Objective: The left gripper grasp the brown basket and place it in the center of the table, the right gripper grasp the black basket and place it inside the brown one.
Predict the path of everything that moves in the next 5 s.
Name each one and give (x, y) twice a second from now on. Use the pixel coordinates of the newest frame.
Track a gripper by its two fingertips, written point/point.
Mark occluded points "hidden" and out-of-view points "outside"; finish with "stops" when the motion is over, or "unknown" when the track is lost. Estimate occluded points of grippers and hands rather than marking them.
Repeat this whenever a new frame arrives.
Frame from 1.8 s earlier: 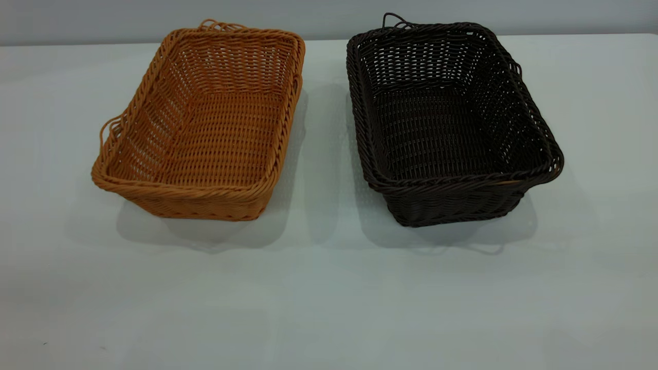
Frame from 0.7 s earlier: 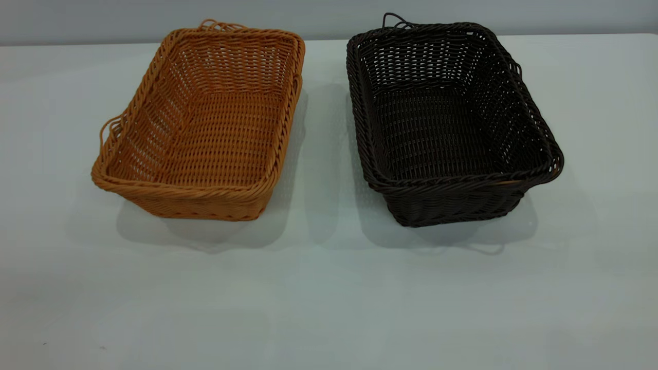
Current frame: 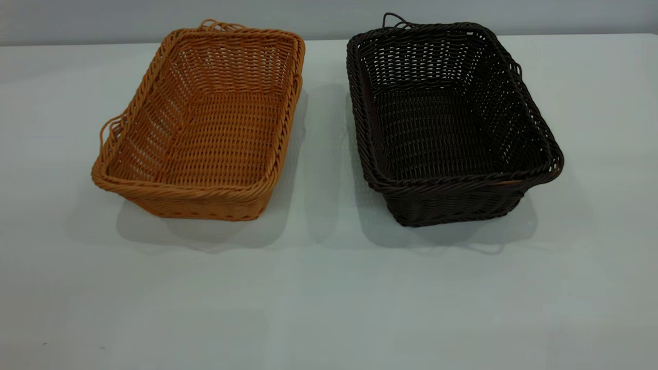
brown wicker basket: (205, 125) (205, 125) (205, 125) (205, 125) (205, 125) (205, 125) (207, 125) (210, 127) (242, 154) (279, 183) (282, 185)
black wicker basket: (448, 123) (448, 123) (448, 123) (448, 123) (448, 123) (448, 123) (446, 122) (447, 94) (465, 45) (481, 20) (485, 13)
robot's left gripper: outside outside outside outside (1, 23)/(47, 22) (104, 102)/(139, 98) (145, 126)/(175, 127) (158, 123)/(163, 123) (207, 109)/(210, 113) (301, 129)/(300, 135) (301, 121)/(300, 141)
robot's right gripper: outside (619, 75)/outside (398, 155)/(438, 207) (427, 179)/(448, 222) (462, 178)/(481, 219) (462, 178)/(481, 219) (465, 180)/(481, 216) (477, 185)/(480, 191) (543, 46)/(546, 53) (578, 21)/(583, 27) (577, 19)/(582, 26)

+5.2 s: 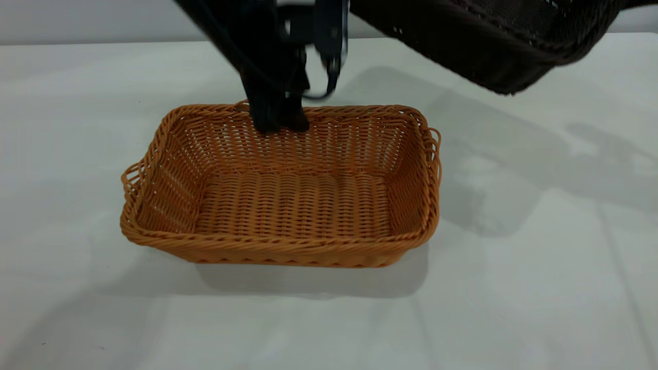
brown wicker basket: (283, 185) (283, 185) (283, 185) (284, 186) (311, 186) stops
black wicker basket: (486, 10) (410, 44) (259, 111) (277, 134) (314, 150) (318, 156) stops
robot's left gripper: (306, 93)/(305, 124) outside outside outside outside outside outside outside outside outside outside
robot's right gripper: (577, 4)/(582, 10) outside (410, 104)/(417, 107) (410, 128)/(417, 131) (439, 136)/(446, 138) (432, 116)/(470, 125) outside outside stops

